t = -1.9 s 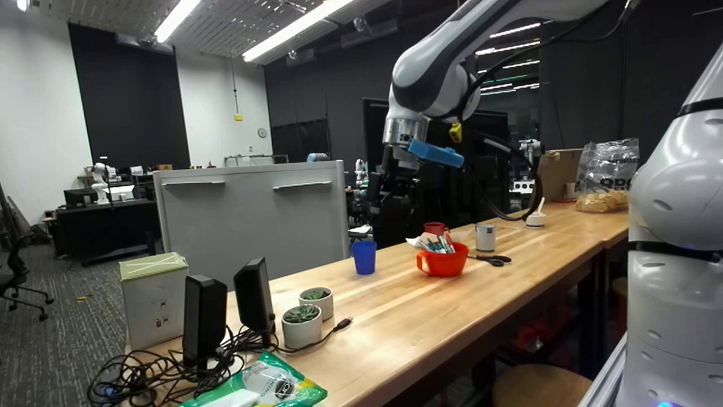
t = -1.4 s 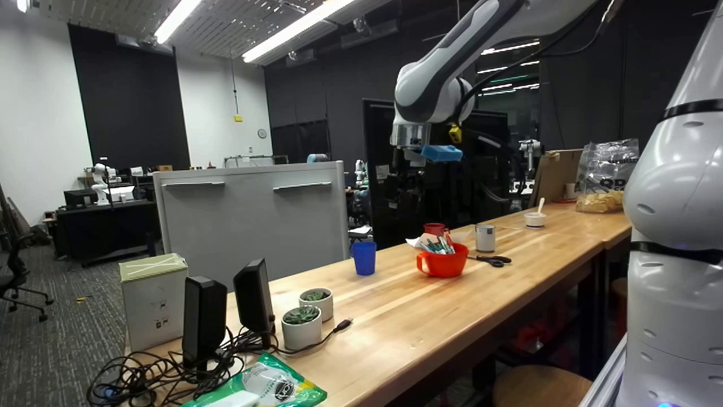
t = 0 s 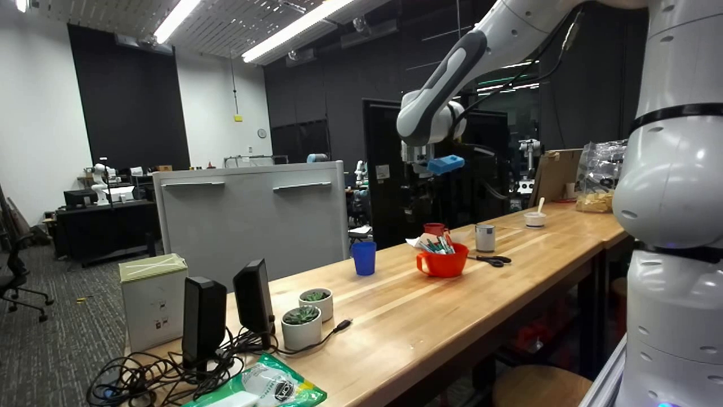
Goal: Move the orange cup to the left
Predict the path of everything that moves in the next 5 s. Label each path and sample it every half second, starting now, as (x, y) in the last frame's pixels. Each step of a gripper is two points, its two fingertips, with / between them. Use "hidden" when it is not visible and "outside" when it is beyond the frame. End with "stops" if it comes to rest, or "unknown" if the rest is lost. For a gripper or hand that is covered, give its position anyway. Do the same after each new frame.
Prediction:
gripper: (426, 214)/(411, 222) (439, 221)/(423, 230) (450, 231)/(434, 241) (452, 234)/(436, 244) (451, 238)/(436, 249) (449, 250)/(436, 261) (449, 258)/(437, 267) (443, 262)/(439, 265) (439, 259)/(436, 261) (435, 255)/(433, 256) (431, 252)/(429, 253)

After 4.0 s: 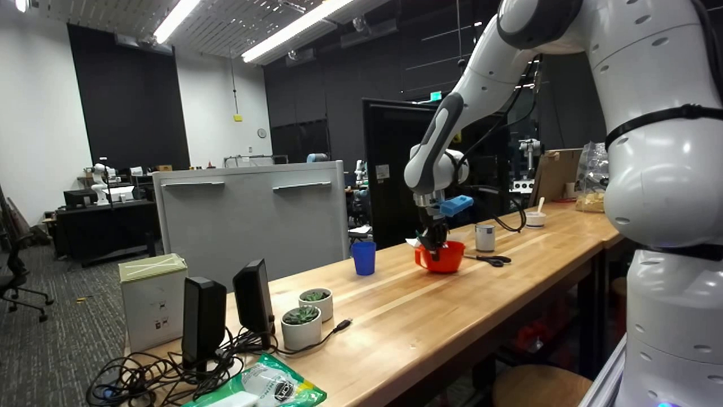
orange cup with pens: (441, 254) (440, 250) (439, 246) (439, 246) (429, 260) (412, 277) (406, 282) (407, 288) (409, 298) stops
gripper: (439, 259)/(436, 261) (435, 255)/(433, 256) (431, 252)/(429, 253) (430, 251)/(429, 253) (425, 271)/(423, 273) (401, 287)/(400, 289) (395, 291)/(393, 294) (397, 297)/(396, 300) (399, 302)/(396, 308) (395, 281)/(385, 299) (406, 241)/(388, 260)

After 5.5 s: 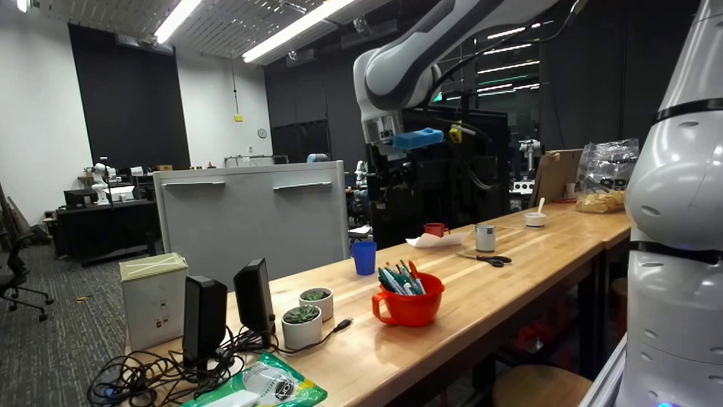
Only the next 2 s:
gripper: (408, 208)/(386, 219) (403, 200)/(380, 206) (407, 200)/(383, 204) (414, 197)/(390, 201) (414, 197)/(390, 201)

